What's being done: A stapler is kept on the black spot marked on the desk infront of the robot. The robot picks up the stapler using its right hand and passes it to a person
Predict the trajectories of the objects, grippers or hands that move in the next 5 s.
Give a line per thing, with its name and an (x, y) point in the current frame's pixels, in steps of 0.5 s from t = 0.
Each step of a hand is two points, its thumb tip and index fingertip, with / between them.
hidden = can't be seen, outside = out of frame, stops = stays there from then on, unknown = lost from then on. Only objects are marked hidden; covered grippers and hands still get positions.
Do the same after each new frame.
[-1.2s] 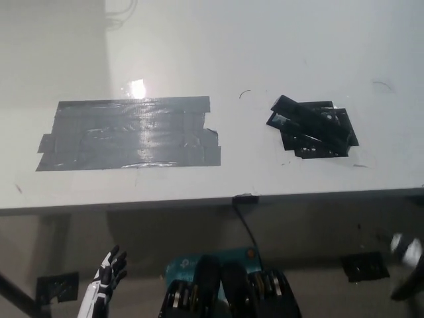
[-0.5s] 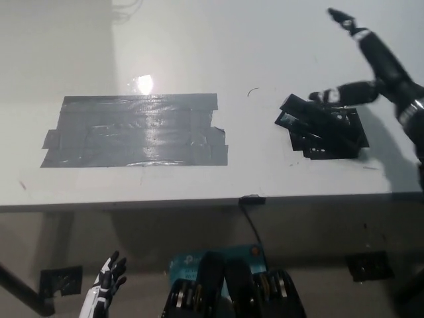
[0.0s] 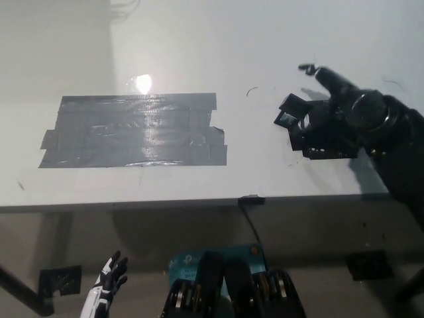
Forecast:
black stapler: (315, 125) (315, 125) (315, 125) (315, 125) (321, 125) (325, 110) (323, 87) (301, 72) (276, 49) (264, 33) (237, 31)
left robot hand: (109, 274)/(119, 251) (111, 274)/(120, 252) (113, 273)/(121, 251) (114, 269)/(123, 247) (114, 262)/(124, 240) (112, 258)/(123, 237) (111, 257)/(123, 236) (111, 258)/(125, 237) (111, 257)/(126, 238) (112, 258)/(132, 240) (115, 257)/(140, 240)
right robot hand: (297, 127)/(299, 67) (303, 139)/(309, 93) (301, 136)/(304, 92) (297, 133)/(306, 95) (307, 127)/(314, 103) (312, 104)/(326, 90) (312, 70)/(328, 70) (291, 51)/(309, 51) (265, 27)/(286, 29) (251, 6)/(272, 8) (218, 7)/(240, 2)
human hand: outside outside outside outside outside outside outside outside (269, 50)/(257, 95) (266, 69)/(272, 107) (248, 39)/(267, 91)

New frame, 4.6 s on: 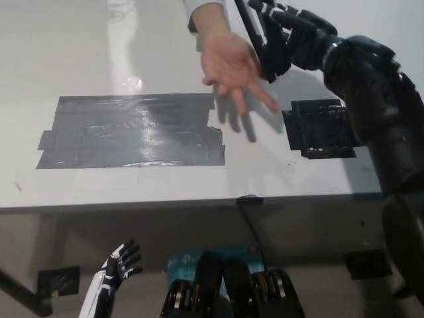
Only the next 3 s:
black stapler: (262, 30) (231, 32) (214, 24) hidden hidden hidden hidden
left robot hand: (113, 258)/(133, 240) (116, 256)/(141, 240) (115, 250)/(140, 237) (116, 247)/(142, 234) (115, 240)/(130, 219) (120, 229)/(132, 207) (120, 238)/(132, 217)
right robot hand: (249, 3)/(270, 5) (211, 8)/(232, 1) (224, 52)/(236, 1) outside (272, 54)/(301, 0) (333, 182)/(361, 110) (309, 303)/(342, 222)
human hand: (265, 74)/(276, 110) (244, 30)/(265, 87) (224, 9)/(221, 55) outside outside outside outside

